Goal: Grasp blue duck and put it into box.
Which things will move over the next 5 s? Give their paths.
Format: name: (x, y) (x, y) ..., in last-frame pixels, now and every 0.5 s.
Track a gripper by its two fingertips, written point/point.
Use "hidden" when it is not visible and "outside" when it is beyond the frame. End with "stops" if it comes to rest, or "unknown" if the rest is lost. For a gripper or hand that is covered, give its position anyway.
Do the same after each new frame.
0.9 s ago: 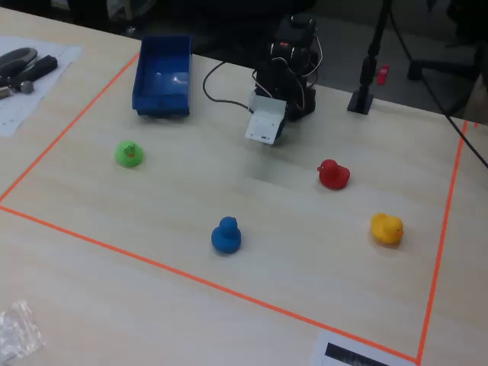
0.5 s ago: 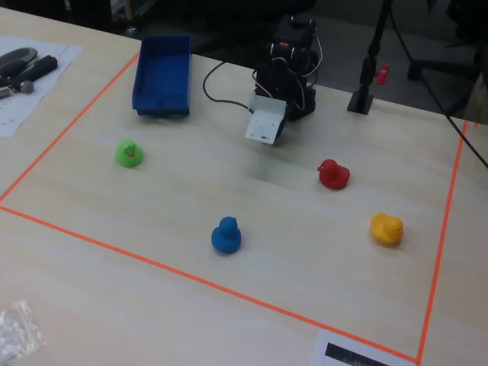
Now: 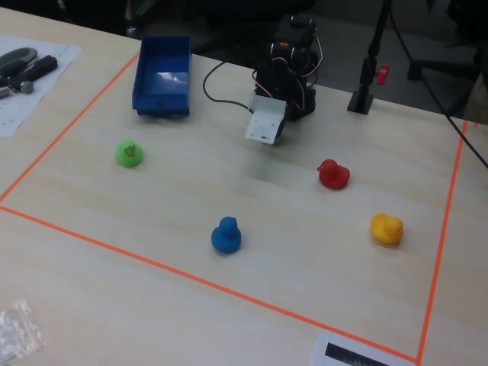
blue rubber duck: (226, 236) (226, 236) (226, 236) (226, 236) (226, 236) (226, 236) (226, 236) (226, 236) (226, 236) (222, 235) (202, 188)
gripper: (266, 145)/(266, 145) (266, 145)/(266, 145) (266, 145)/(266, 145) (266, 145)/(266, 145) (260, 132)/(260, 132) (234, 151)/(257, 158) (212, 208)/(254, 220) (213, 234)/(253, 247) (203, 239)/(241, 251) (206, 240)/(239, 250) (204, 234)/(210, 236)

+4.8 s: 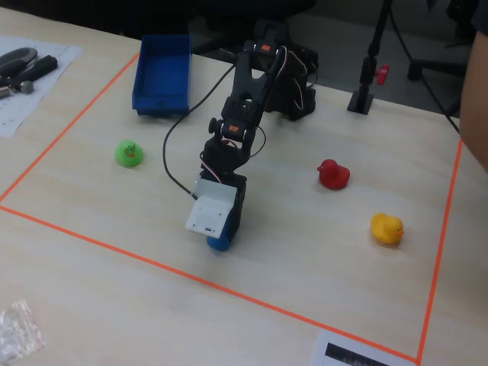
blue rubber duck: (220, 234) (176, 118) (145, 22) (160, 28) (165, 44) (167, 61) (173, 84) stops
gripper: (206, 239)/(220, 243) (165, 186)/(168, 187) (140, 29)/(140, 31) (168, 26)/(167, 28) (165, 52)/(164, 53) (165, 53)/(160, 62) (77, 37)/(77, 38) (228, 138)/(228, 138) (261, 150)/(261, 150) (267, 146)/(267, 146) (267, 146)/(267, 146)

